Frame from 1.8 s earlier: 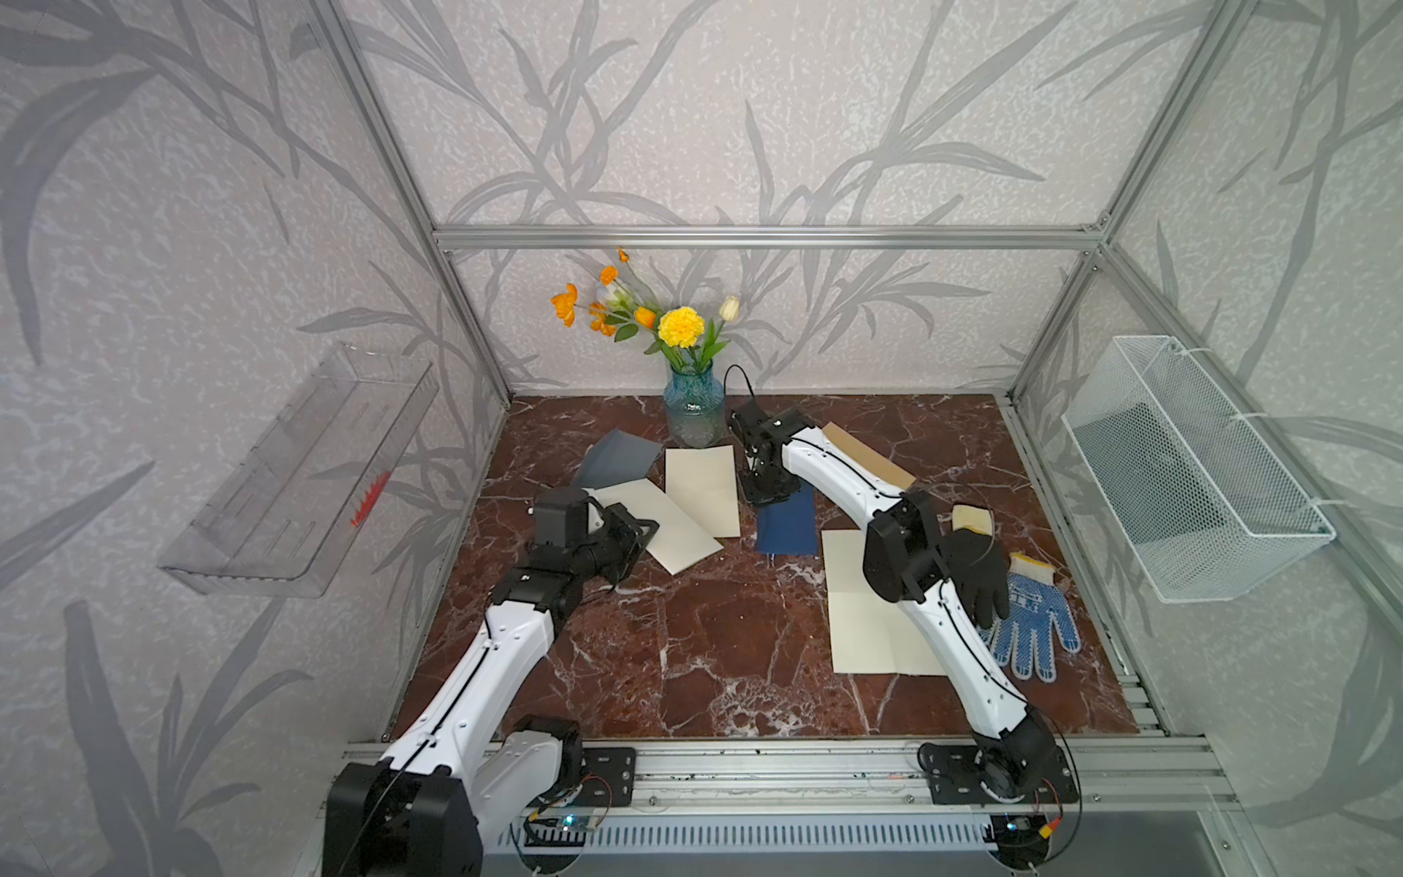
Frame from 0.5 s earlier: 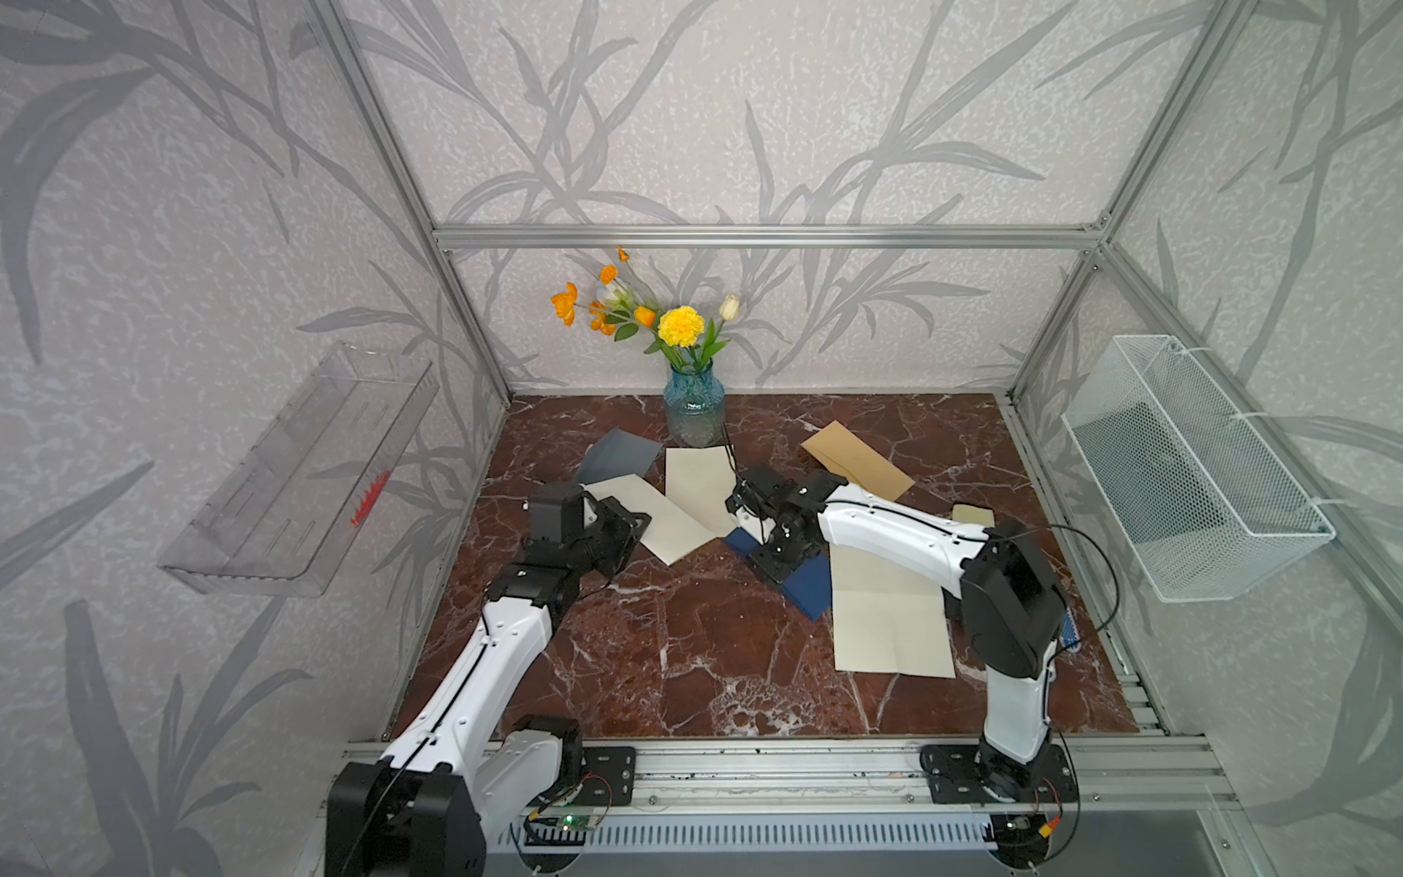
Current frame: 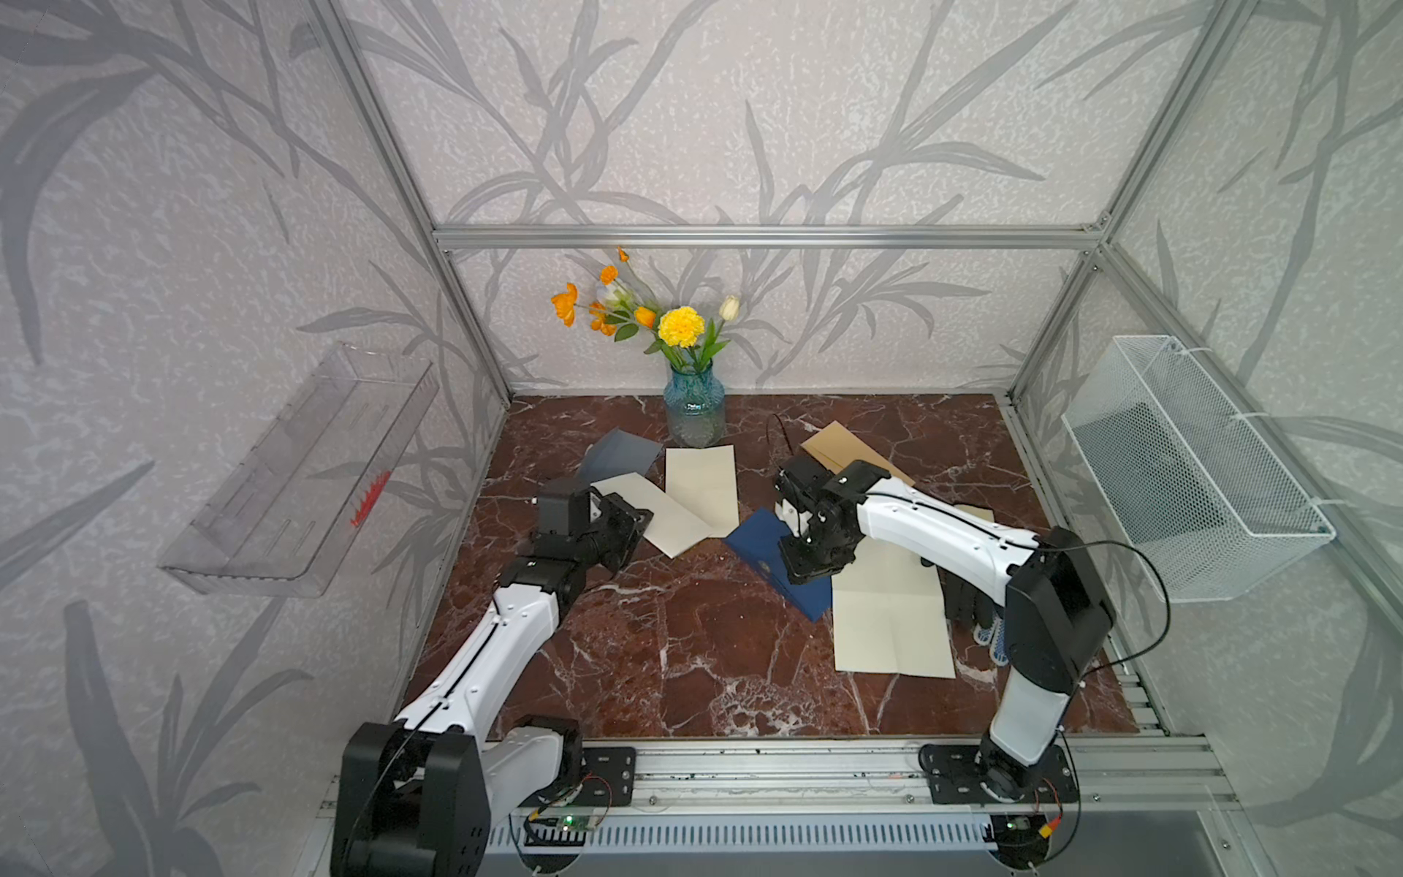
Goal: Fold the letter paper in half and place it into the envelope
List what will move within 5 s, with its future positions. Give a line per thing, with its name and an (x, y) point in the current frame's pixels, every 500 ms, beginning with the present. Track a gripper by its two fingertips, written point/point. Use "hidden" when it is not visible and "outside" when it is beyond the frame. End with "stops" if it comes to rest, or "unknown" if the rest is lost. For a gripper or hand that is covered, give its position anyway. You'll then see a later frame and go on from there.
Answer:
blue envelope: (783, 563) (783, 563) (783, 563) (779, 558) (779, 559) (780, 562) (773, 553) (749, 556) (737, 563) stops
robot's right gripper: (791, 579)/(807, 575) (771, 546)/(818, 584) (782, 555)/(809, 604) (763, 554)/(780, 603) (770, 550)/(787, 600) (763, 568)/(780, 619) (757, 567)/(769, 609) (767, 579)/(770, 589) (787, 546)/(788, 547) (783, 545)/(787, 545) (760, 562)/(807, 595)

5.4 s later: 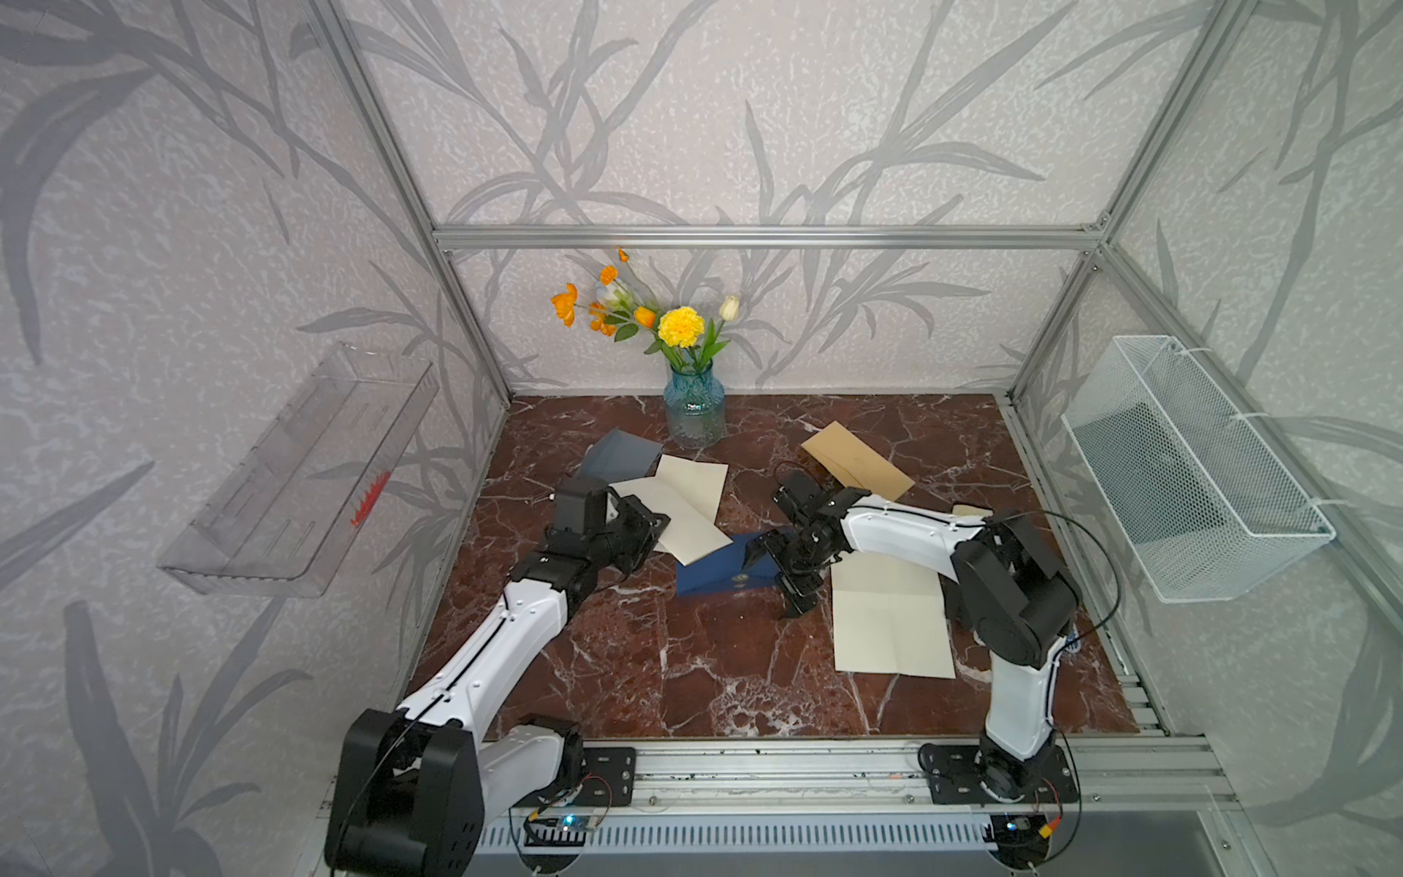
blue envelope: (737, 563) (733, 561) (731, 543) (745, 518) (785, 574) (785, 574) (785, 574) (785, 574) (786, 571) (783, 549) (773, 532)
folded cream letter paper: (686, 498) (687, 498) (687, 497) (684, 496) (686, 498) (686, 498) (686, 498) (686, 498) (686, 498) (710, 500) (734, 501)
robot's left gripper: (668, 520)/(669, 519) (671, 522)/(672, 521) (670, 522)/(671, 521) (671, 521)/(671, 520) (672, 519)/(673, 518) (675, 520)/(676, 519) (678, 523)/(679, 521) (679, 522)/(680, 520) (679, 523)/(680, 521) (705, 511)/(706, 510) (733, 500)/(734, 500)
robot's right gripper: (746, 569)/(777, 617) (748, 566)/(756, 581) (772, 535)/(773, 536) (777, 523)/(779, 524) (770, 510)/(819, 510) (760, 504)/(810, 492) (785, 555)/(831, 541) (809, 571)/(833, 563) (816, 564)/(818, 564) (809, 536)/(810, 535) (797, 521)/(798, 521)

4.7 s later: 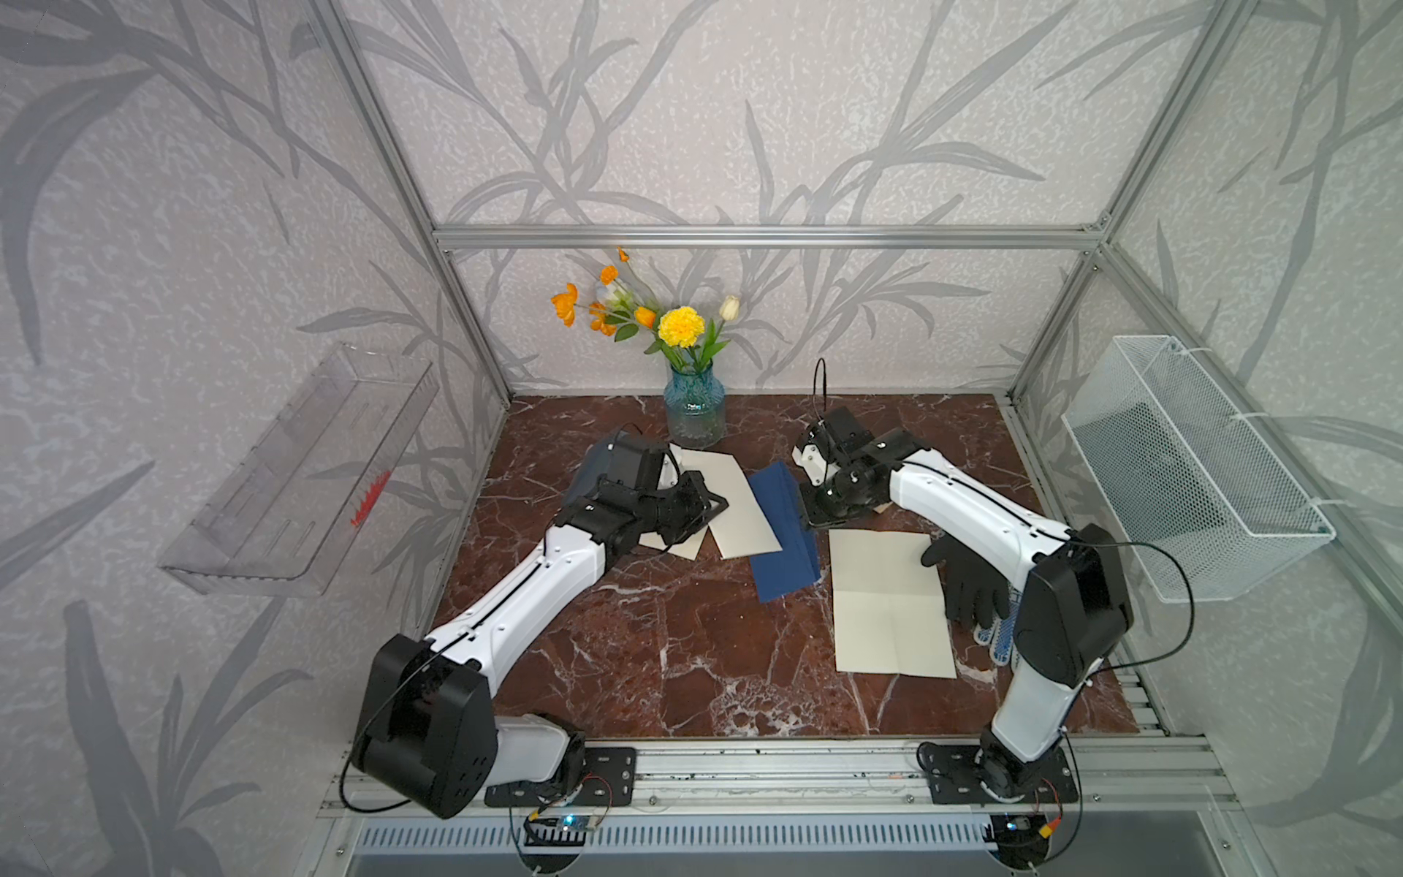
blue envelope: (780, 533) (766, 531) (753, 529) (741, 532) (739, 523) (741, 522) (745, 518) (752, 513) (757, 509) (752, 501) (744, 505)
robot's left gripper: (726, 505)/(727, 504) (740, 500)/(741, 500) (740, 498)/(741, 497) (743, 500)/(744, 500) (748, 510)/(749, 509) (747, 514)/(749, 513) (750, 514)/(751, 514) (746, 513)/(747, 512) (741, 508)/(748, 506) (714, 510)/(762, 490) (740, 493)/(763, 477)
robot's right gripper: (803, 521)/(804, 521) (788, 519)/(789, 519) (773, 521)/(775, 521) (757, 523)/(758, 523) (757, 512)/(758, 512) (756, 508)/(756, 509) (753, 508)/(754, 509) (751, 509)/(751, 509) (749, 504)/(750, 504) (763, 491)/(763, 491) (763, 498)/(764, 499)

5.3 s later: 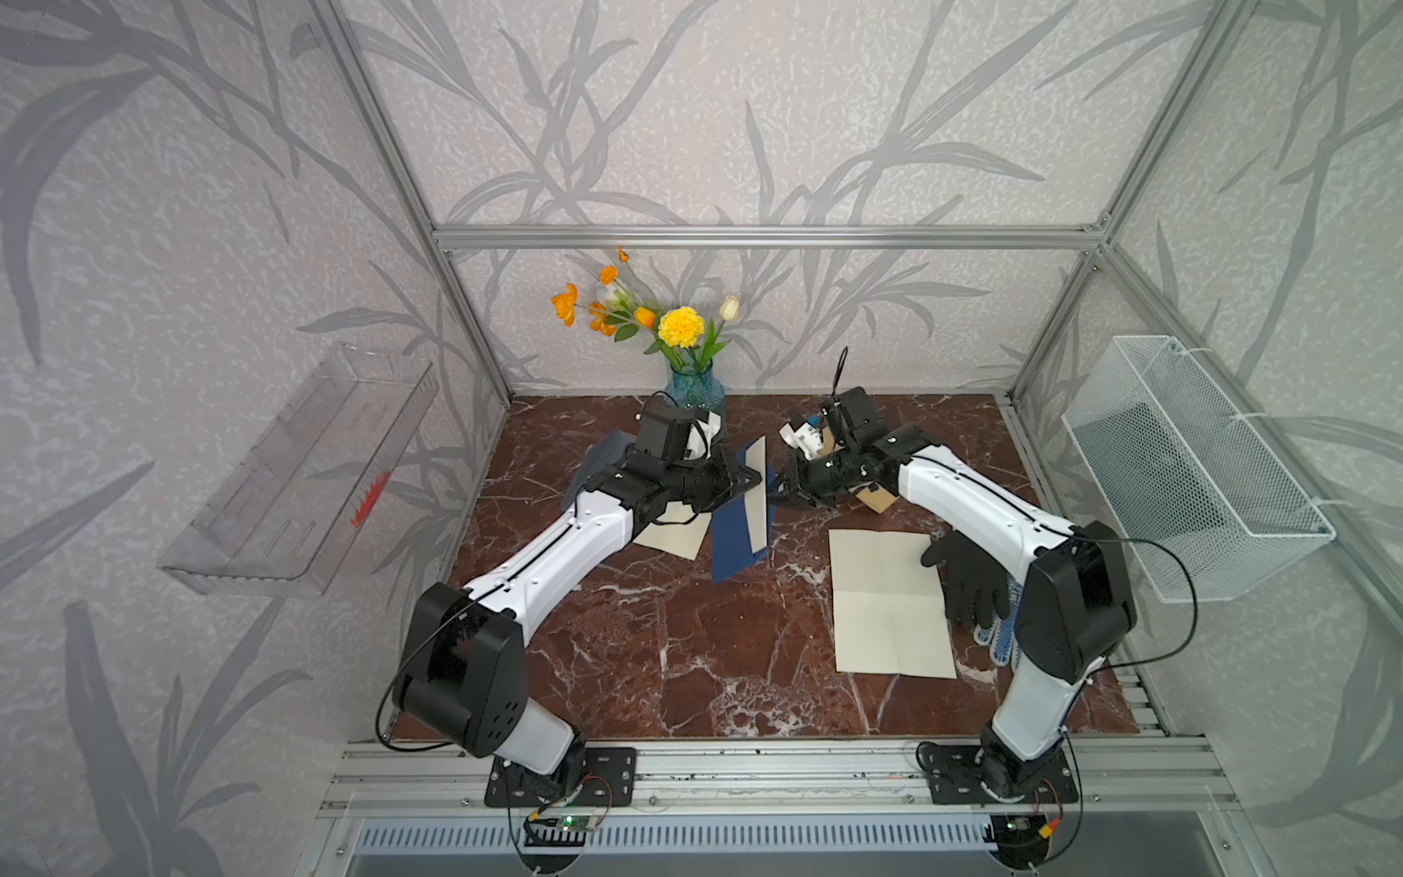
blue envelope: (743, 511) (745, 513) (751, 517) (755, 520) (764, 525) (781, 534) (763, 515) (763, 517) (763, 521) stops
folded cream letter paper: (752, 498) (756, 500) (760, 504) (761, 507) (763, 516) (771, 519) (767, 509) (767, 509) (767, 512) stops
robot's left gripper: (759, 478)/(760, 477) (774, 480)/(775, 479) (778, 482)/(779, 481) (774, 486)/(775, 485) (775, 487)/(776, 486) (769, 506)/(770, 505) (756, 500)/(790, 475) (757, 497)/(776, 486) (760, 508)/(781, 499) (769, 499)/(781, 495) (772, 501)/(774, 501)

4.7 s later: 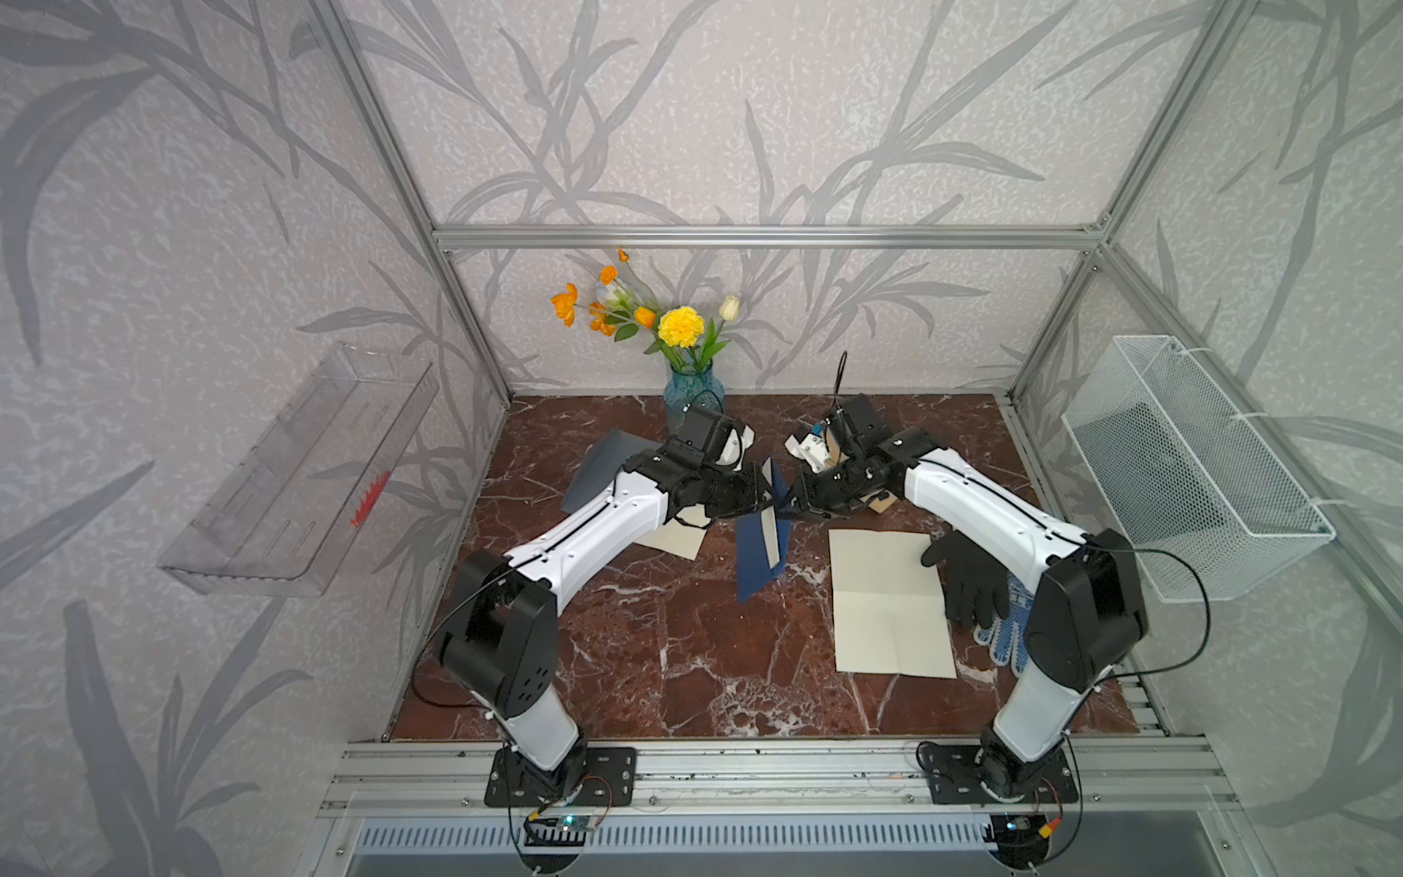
robot's left gripper: (768, 502)/(779, 499) (773, 501)/(774, 501) (778, 503)/(779, 503) (783, 512)/(784, 511) (755, 520)/(794, 509) (755, 513)/(799, 503) (774, 534)/(797, 533) (788, 542)/(789, 542) (791, 549)/(793, 549) (760, 533)/(810, 532) (712, 536)/(756, 517)

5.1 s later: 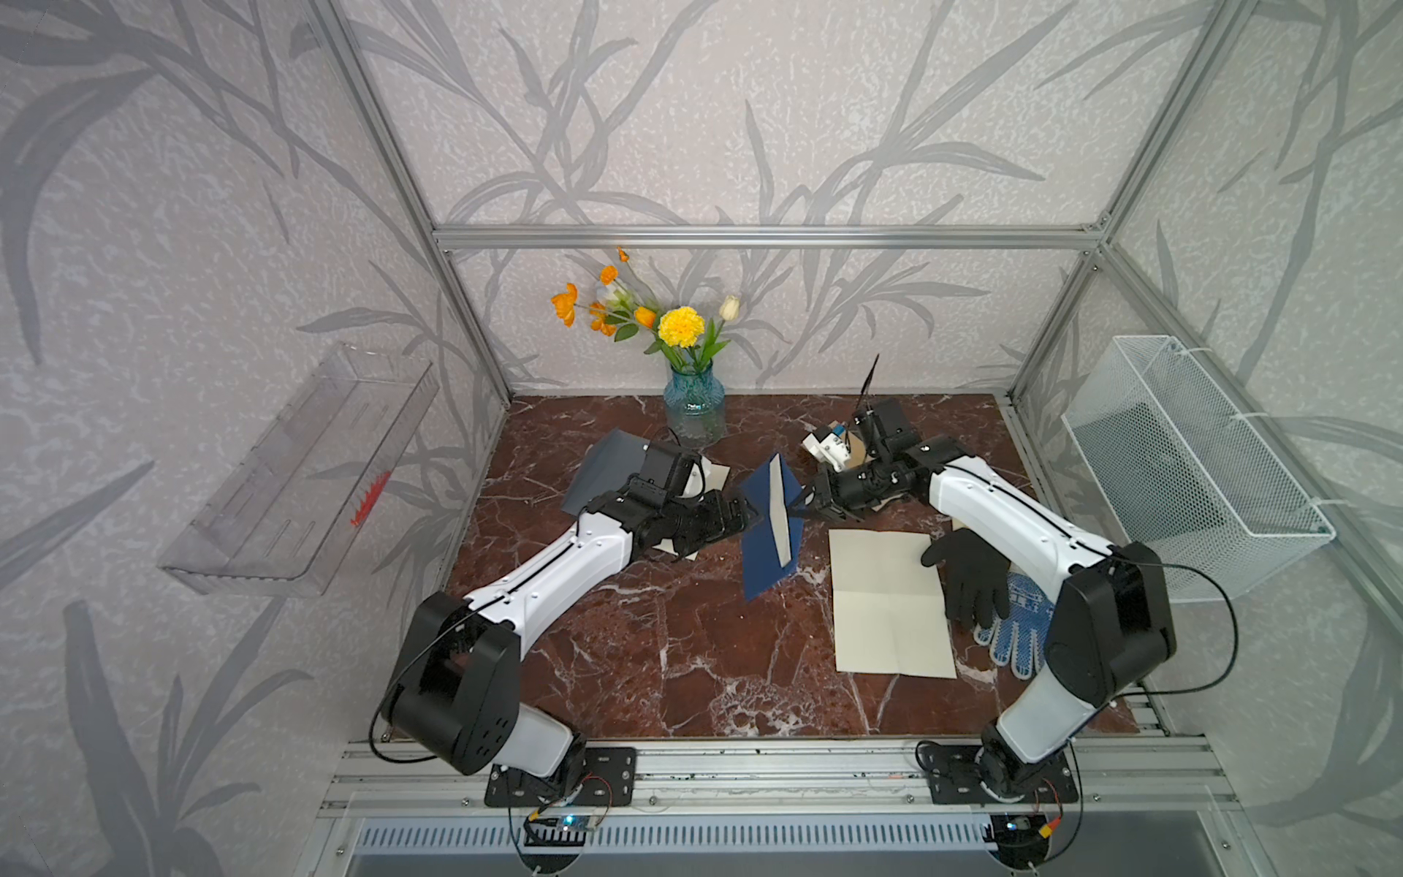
blue envelope: (769, 526) (764, 512) (763, 507) (763, 505) (757, 510) stops
robot's left gripper: (717, 535)/(759, 514) (731, 524)/(748, 505) (731, 508)/(734, 504) (732, 500)/(734, 497) (723, 531)/(740, 502) (732, 508)/(738, 482) (734, 489)/(734, 483) (734, 482)/(735, 477) stops
robot's right gripper: (788, 512)/(789, 512) (782, 508)/(783, 508) (787, 508)/(787, 509) (791, 505)/(792, 505) (780, 495)/(780, 495) (776, 495)/(776, 496) (783, 497)/(783, 497) (806, 492)/(818, 503) (799, 493)/(811, 501) (783, 497)/(794, 505) (779, 502)/(784, 506)

